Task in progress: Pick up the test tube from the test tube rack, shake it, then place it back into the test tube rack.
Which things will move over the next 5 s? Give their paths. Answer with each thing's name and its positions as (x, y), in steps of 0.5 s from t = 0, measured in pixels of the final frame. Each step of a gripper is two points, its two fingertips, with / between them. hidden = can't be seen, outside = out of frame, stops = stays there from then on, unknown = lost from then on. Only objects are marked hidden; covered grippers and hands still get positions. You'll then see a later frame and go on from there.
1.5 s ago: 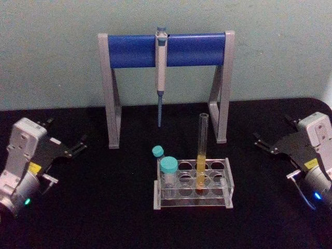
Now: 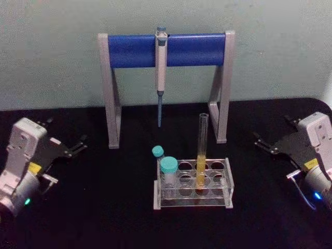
robot's right gripper: (257, 133)/(287, 117) (257, 133)/(287, 117) (257, 133)/(287, 117) (257, 133)/(287, 117) (257, 133)/(287, 117) (255, 134)/(285, 118) (234, 141)/(261, 125) (215, 149)/(237, 132) (199, 147)/(219, 131) (191, 144)/(210, 130) (188, 143)/(207, 128)

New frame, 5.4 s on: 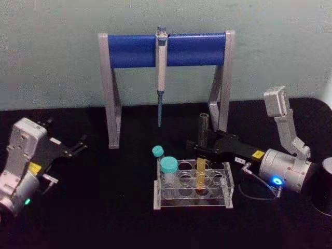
glass test tube with yellow liquid: (202, 154) (202, 154) (202, 153) (202, 148) (201, 134) (201, 119) (214, 115) (209, 132) (205, 119) (210, 110) (216, 121)
robot's right gripper: (189, 142)/(205, 129) (194, 138)/(201, 132) (196, 137)/(200, 134) (196, 134)/(200, 130) (198, 119)/(203, 113) (196, 104)/(201, 99) (208, 100)/(213, 95) (205, 121)/(210, 116) (193, 107)/(198, 102) (204, 97)/(209, 92) (214, 106)/(220, 102)

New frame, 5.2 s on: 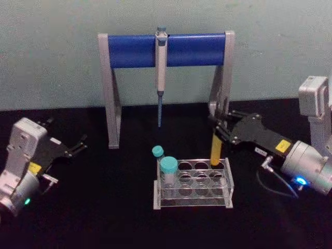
glass test tube with yellow liquid: (218, 129) (193, 130) (205, 109) (202, 116) (200, 122) (197, 129) (202, 110) (205, 109) (205, 110) (204, 110) (205, 117)
robot's right gripper: (211, 117)/(217, 111) (187, 117)/(192, 112) (200, 97)/(206, 92) (206, 97)/(212, 92) (216, 110)/(222, 105) (191, 116)/(196, 111) (198, 97)/(204, 92) (200, 97)/(206, 92) (200, 97)/(205, 93) (199, 97)/(205, 93) (199, 104)/(205, 99)

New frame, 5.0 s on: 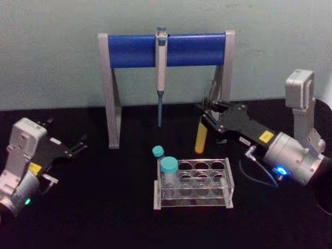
glass test tube with yellow liquid: (205, 117) (209, 130) (207, 137) (205, 146) (204, 153) (203, 157) (202, 156) stops
robot's right gripper: (199, 104)/(205, 99) (203, 118)/(208, 113) (200, 123)/(206, 118) (201, 134)/(206, 129) (199, 142)/(204, 138) (198, 144)/(203, 140) (198, 144)/(204, 139) (191, 148)/(208, 134) (189, 151)/(211, 132) (213, 151)/(237, 133) (241, 151)/(272, 140)

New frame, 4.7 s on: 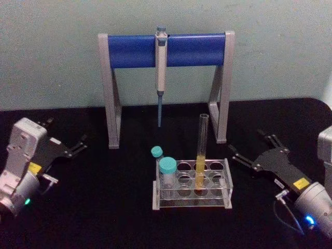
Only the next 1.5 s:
robot's right gripper: (232, 146)/(260, 131) (244, 157)/(274, 148) (241, 163)/(271, 154) (241, 162)/(271, 154)

